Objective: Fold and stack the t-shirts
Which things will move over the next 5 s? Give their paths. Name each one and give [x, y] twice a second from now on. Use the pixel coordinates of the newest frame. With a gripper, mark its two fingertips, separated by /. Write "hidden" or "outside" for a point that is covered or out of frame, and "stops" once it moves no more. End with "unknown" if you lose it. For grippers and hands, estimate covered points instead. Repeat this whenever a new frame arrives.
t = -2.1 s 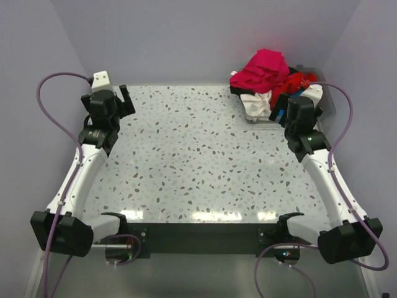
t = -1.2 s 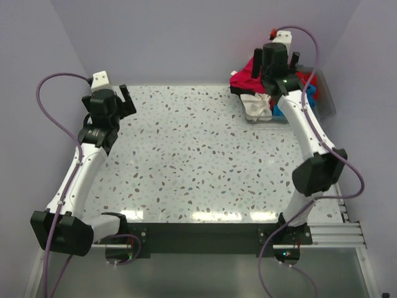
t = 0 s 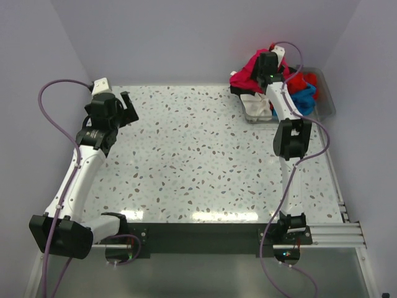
crimson t-shirt: [262, 72] [266, 69] [282, 60] [244, 75] [197, 129] [194, 163] [194, 163] [194, 162] [193, 158] stops
robot's left gripper: [109, 118]/[132, 111] [112, 118]/[129, 112] [113, 116]/[130, 110] [111, 101]/[128, 96] [112, 107]/[133, 102] [142, 144]/[159, 140] [164, 159]/[178, 156] [170, 158]/[183, 156] [161, 147]/[176, 145] [157, 167]/[170, 166] [160, 175]/[170, 174]
robot's right gripper: [257, 75]/[272, 80] [262, 75]/[262, 75] [291, 39]/[291, 40] [239, 46]/[240, 45] [224, 109]/[245, 109] [205, 152]/[222, 150] [199, 165]/[210, 164] [206, 163]/[206, 163] [234, 155]/[235, 155] [231, 163]/[239, 163] [229, 162]/[237, 162]

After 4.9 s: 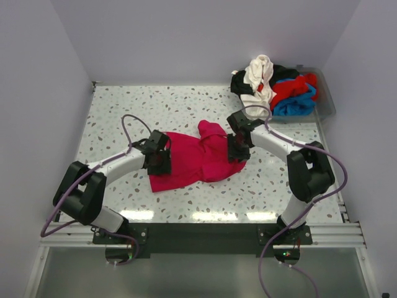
robot's left gripper: [159, 174]/[170, 173] [165, 175]/[167, 175] [165, 174]/[168, 173] [166, 172]/[166, 172] [164, 166]/[164, 166] [150, 157]/[150, 157] [150, 154]/[153, 154] [146, 167]/[153, 166] [146, 171]/[153, 170] [145, 170]/[152, 169] [146, 168]/[152, 167]
robot's right gripper: [230, 162]/[238, 162] [230, 162]/[238, 162] [230, 162]/[238, 162] [230, 162]/[238, 162] [236, 161]/[236, 161] [250, 160]/[250, 160] [251, 161]/[251, 161] [250, 162]/[250, 162] stops

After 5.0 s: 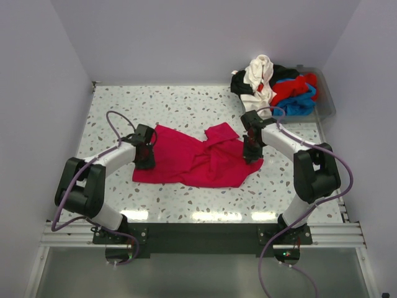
crimson t-shirt: [198, 160] [198, 159] [198, 159] [197, 159] [197, 159] [197, 159] [197, 159] [191, 154] [184, 122] [194, 98] [194, 116]
robot's left gripper: [146, 168]/[152, 167] [151, 157]/[151, 157] [131, 139]/[131, 139] [128, 142]/[128, 142] [129, 142]/[129, 142] [128, 142]/[128, 142] [128, 142]/[128, 142] [119, 109]/[119, 109] [101, 53]/[101, 53] [72, 34]/[72, 34] [27, 27]/[27, 27]
robot's right gripper: [248, 163]/[248, 163] [248, 163]/[248, 163] [253, 163]/[259, 164] [241, 134]/[250, 136] [236, 134]/[241, 135] [237, 138]/[242, 139] [239, 141]/[239, 141] [248, 113]/[248, 113] [273, 66]/[273, 66] [328, 42]/[328, 42] [352, 39]/[352, 39]

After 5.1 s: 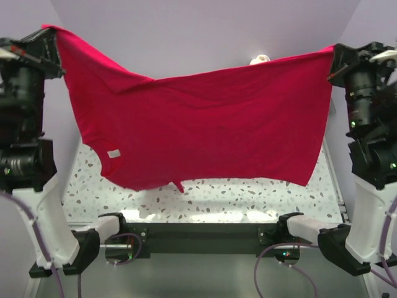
crimson t-shirt: [194, 120] [186, 118] [187, 80] [187, 115] [183, 148] [174, 151] [174, 151] [174, 151] [173, 146] [173, 136] [174, 129]
robot's left gripper: [50, 25]/[50, 25] [90, 32]/[90, 32] [60, 32]/[60, 32] [24, 32]/[24, 32] [100, 56]/[100, 56] [98, 81]/[116, 72] [122, 129]/[139, 121] [130, 134]/[146, 126] [132, 126]/[147, 118] [135, 109]/[149, 103] [137, 103]/[153, 98]
robot's right gripper: [337, 42]/[337, 42] [298, 54]/[298, 54] [322, 56]/[322, 56] [349, 52]/[349, 52] [263, 79]/[263, 79] [231, 90]/[250, 93] [205, 129]/[224, 127] [205, 136]/[223, 134] [206, 133]/[224, 131] [208, 121]/[225, 121] [208, 119]/[226, 118]

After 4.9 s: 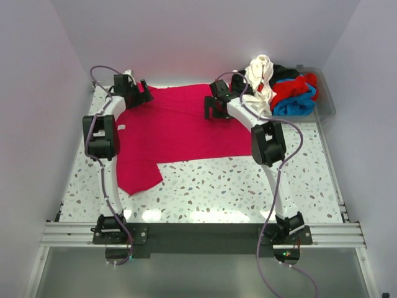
robot's left gripper: [138, 104]/[153, 98] [115, 111]/[134, 104] [117, 159]/[136, 150] [122, 157]/[140, 149] [125, 140]/[142, 133] [118, 135]/[137, 128] [118, 164]/[133, 156] [118, 176]/[133, 166] [122, 168]/[124, 167] [118, 157]/[125, 153] [108, 176]/[118, 170]
robot's right gripper: [209, 118]/[227, 118] [206, 123]/[224, 121] [185, 147]/[203, 140] [188, 149]/[205, 144] [193, 142]/[211, 139] [195, 137]/[213, 135] [197, 137]/[214, 136] [198, 137]/[216, 136] [199, 138]/[216, 137] [199, 138]/[216, 137] [204, 143]/[222, 142]

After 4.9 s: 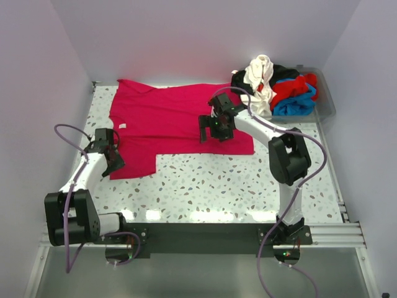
robot's left gripper: [110, 173]/[119, 168] [108, 180]/[116, 175] [112, 176]/[112, 176] [112, 175]/[112, 175] [113, 168]/[113, 168] [112, 166]/[112, 166] [110, 170]/[110, 170] [109, 167]/[109, 167] [113, 131]/[113, 131] [115, 112]/[115, 112] [116, 104]/[116, 104]
robot's right gripper: [201, 142]/[219, 141] [223, 143]/[242, 145] [234, 145]/[252, 150] [241, 145]/[259, 151] [246, 149]/[256, 152] [250, 154]/[250, 154] [250, 165]/[250, 165] [252, 166]/[252, 166] [246, 140]/[246, 140] [250, 132]/[250, 132] [250, 128]/[250, 128]

